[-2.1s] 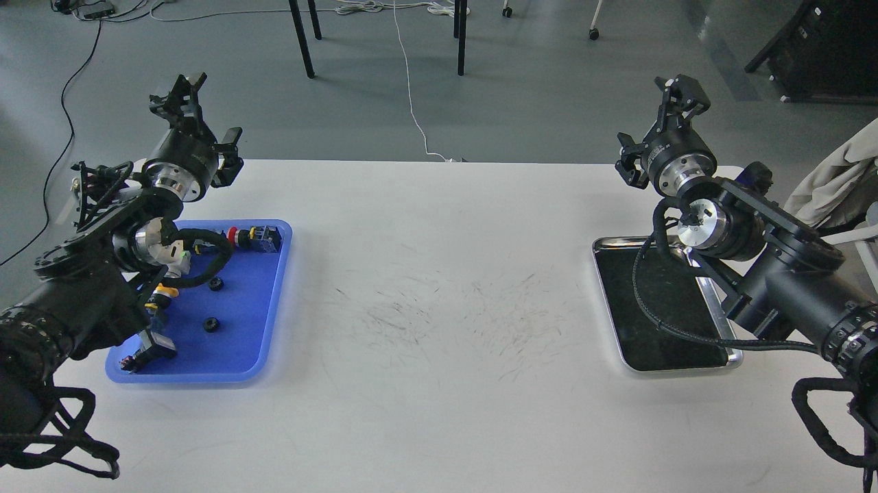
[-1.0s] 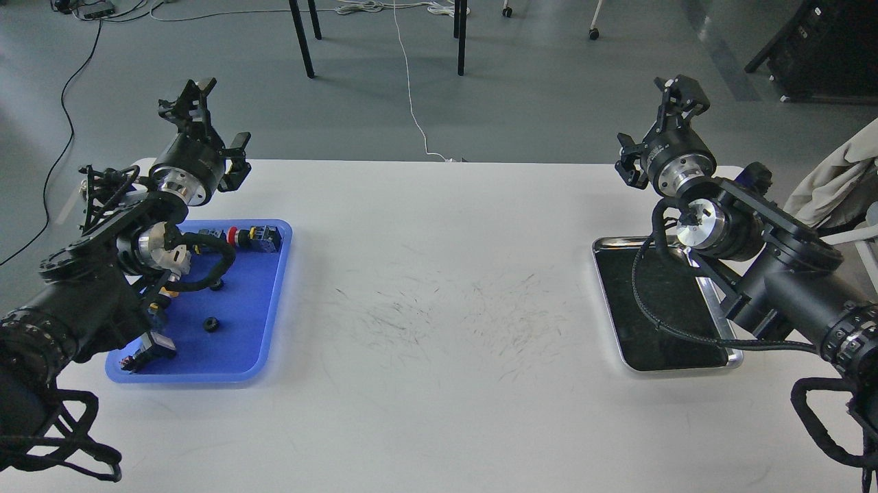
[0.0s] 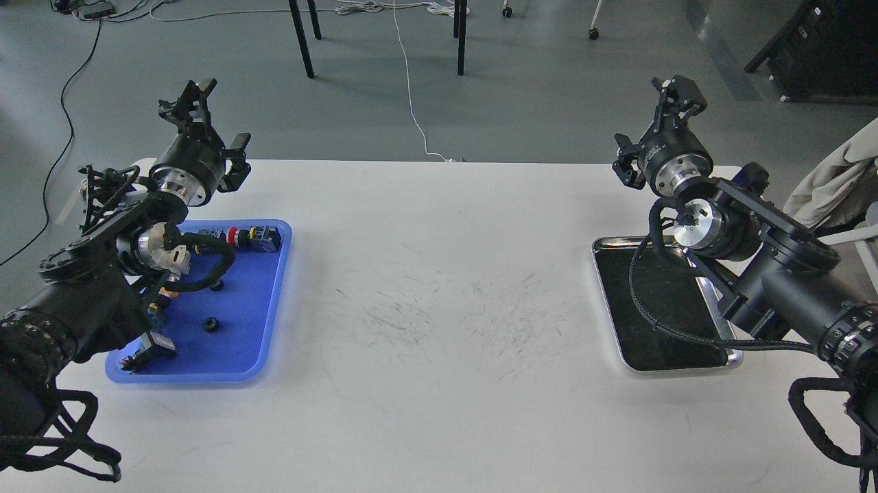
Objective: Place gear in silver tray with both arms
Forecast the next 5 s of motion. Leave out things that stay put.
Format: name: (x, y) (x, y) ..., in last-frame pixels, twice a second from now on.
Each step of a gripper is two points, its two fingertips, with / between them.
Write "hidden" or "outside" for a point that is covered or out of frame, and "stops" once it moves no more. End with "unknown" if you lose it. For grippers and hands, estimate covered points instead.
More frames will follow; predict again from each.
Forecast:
robot's left gripper: (208, 86)/(242, 134) (215, 91)/(246, 139) (201, 94)/(225, 145) (167, 48)/(190, 106) (182, 101)/(168, 146) (158, 74)/(146, 124) (236, 142)/(204, 167) (240, 248)/(200, 246) (222, 256)/(179, 248) (223, 271)/(183, 262) (243, 279)/(207, 269)

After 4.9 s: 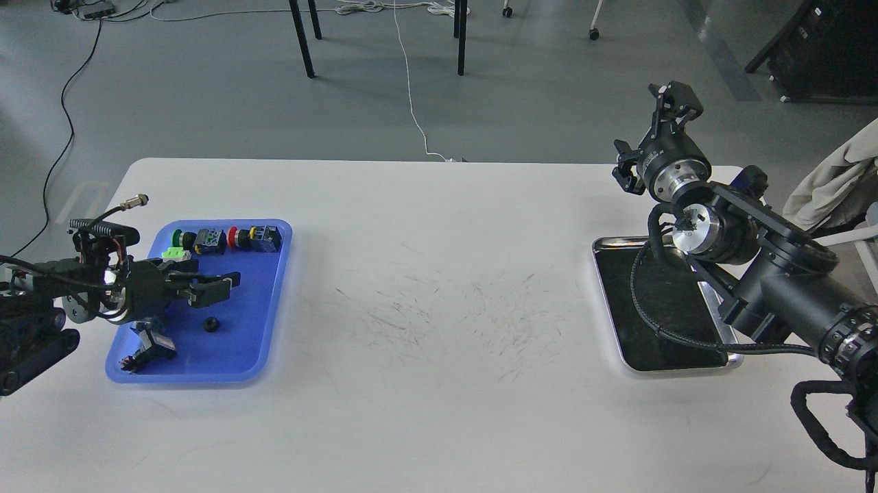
small black gear: hidden (215, 283) (218, 285) (219, 287) (222, 267) (229, 203) (280, 140) (363, 180) (431, 228) (473, 276) (497, 300)
robot's left gripper: (237, 277)/(199, 267) (240, 287)/(206, 277) (236, 288)/(214, 280) (224, 291)/(207, 284) (223, 296)/(214, 292) (215, 263)/(207, 260) (279, 135)/(271, 134) (447, 172)/(440, 169) (468, 216)/(460, 213) (472, 281)/(465, 277) (506, 305)/(499, 300)
robot's right gripper: (652, 87)/(620, 137) (653, 87)/(620, 138) (652, 88)/(620, 138) (650, 87)/(618, 137) (651, 88)/(619, 138) (648, 92)/(617, 142) (652, 80)/(620, 131) (690, 24)/(653, 81) (702, 22)/(664, 80) (707, 34)/(671, 91) (707, 36)/(672, 92)

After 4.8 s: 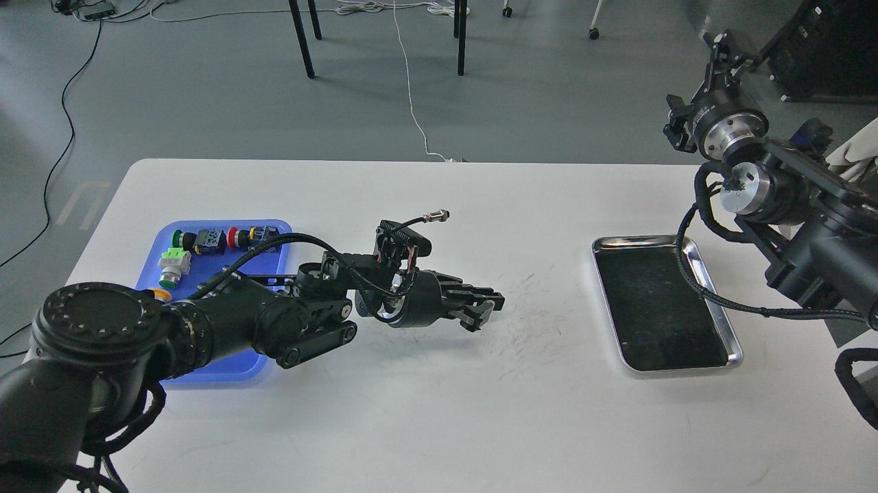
robot's left gripper: (499, 302)/(492, 297) (512, 309)/(501, 301) (516, 309)/(498, 298) (537, 234)/(507, 229) (482, 144)/(447, 159) (361, 94)/(335, 124) (306, 81)/(301, 127) (244, 48)/(264, 101) (230, 56)/(251, 108) (219, 50)/(241, 103) (217, 52)/(239, 105)
robot's right gripper: (707, 35)/(672, 92) (705, 37)/(670, 93) (701, 41)/(668, 97) (653, 70)/(636, 126) (629, 83)/(630, 135) (596, 91)/(619, 128) (531, 149)/(570, 155) (505, 215)/(538, 190) (491, 290)/(511, 253) (495, 297)/(513, 264) (498, 304)/(511, 276)

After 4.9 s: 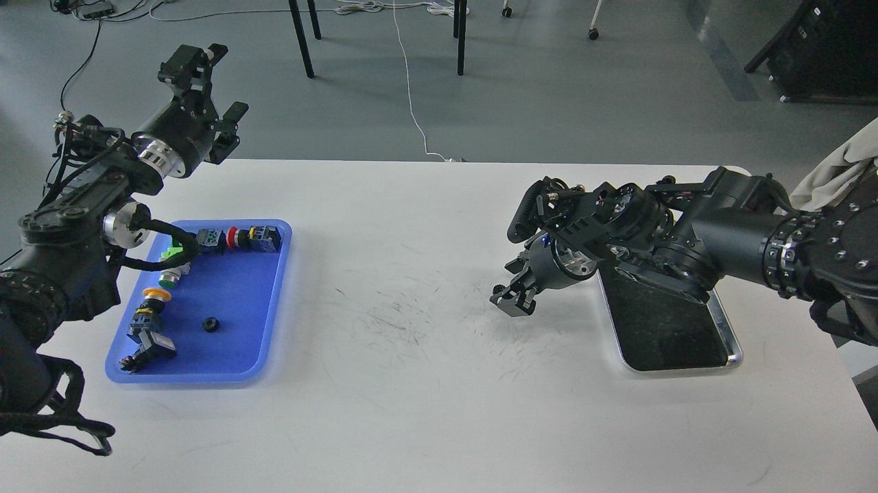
small black gear: (499, 290) (499, 290) (499, 290) (502, 285) (508, 275) (591, 240) (650, 250) (658, 270) (652, 282) stops
robot's left gripper: (217, 52)/(239, 104) (217, 50)/(239, 103) (212, 47)/(235, 100) (203, 43)/(227, 97) (196, 41)/(221, 95) (199, 46)/(224, 99) (207, 49)/(231, 102) (207, 49)/(230, 102) (205, 50)/(229, 103) (195, 48)/(219, 101) (164, 34)/(196, 88)
robot's right gripper: (498, 303)/(511, 274) (505, 306)/(516, 283) (498, 302)/(507, 280) (497, 300)/(502, 289) (504, 289)/(504, 289) (593, 226)/(593, 226) (658, 257)/(658, 257) (654, 272)/(666, 255) (629, 238)/(655, 212) (606, 106)/(643, 104) (687, 37)/(699, 76)

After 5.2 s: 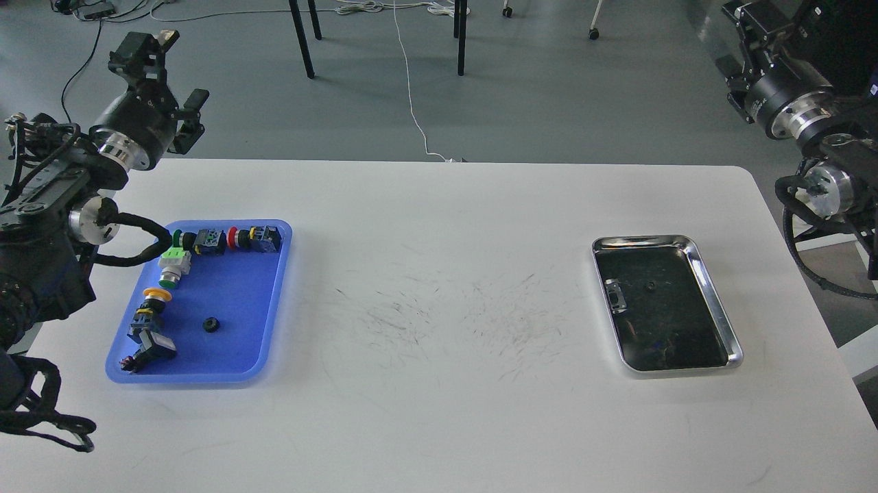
robot's left gripper: (171, 39)/(201, 93) (192, 83)/(207, 134) (169, 104)/(165, 151) (154, 124)/(122, 157) (144, 144)/(92, 154) (107, 9)/(89, 55) outside/(169, 55) (265, 8)/(268, 63) (404, 90)/(397, 138) (350, 196)/(328, 219) (225, 215)/(187, 218)
robot's right gripper: (738, 2)/(726, 54) outside/(760, 48) (780, 10)/(742, 64) (765, 22)/(729, 74) (760, 25)/(726, 77) (751, 27)/(718, 78) (748, 29)/(716, 81) (733, 40)/(702, 91) (732, 47)/(702, 97) stops

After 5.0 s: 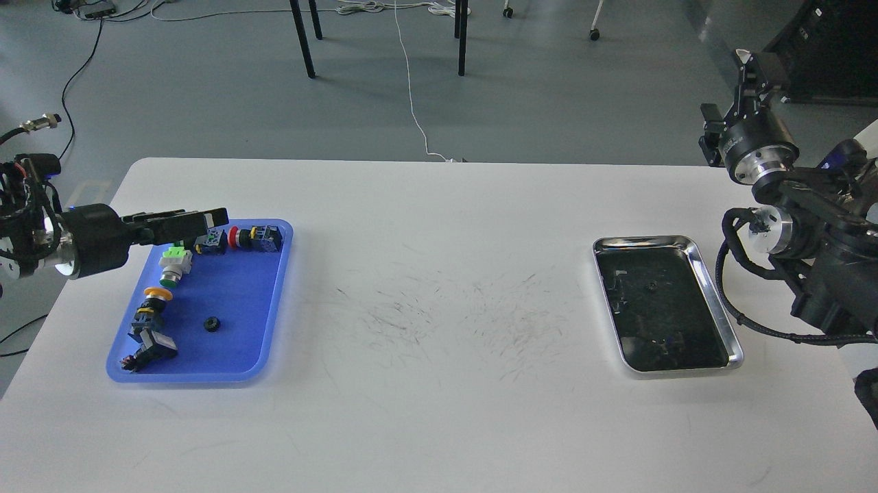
small black gear: (210, 325) (210, 325) (210, 325) (210, 325) (210, 325) (210, 325) (210, 325) (213, 325) (215, 326) (203, 313) (252, 229)
robot's left gripper: (223, 214)/(186, 217) (195, 200)/(151, 183) (211, 218)/(168, 195) (241, 280)/(207, 256) (228, 301)/(201, 282) (222, 318)/(198, 302) (227, 324)/(202, 309) (223, 329)/(206, 319) (218, 324)/(211, 320) (204, 311)/(198, 308) (287, 225)/(283, 221)

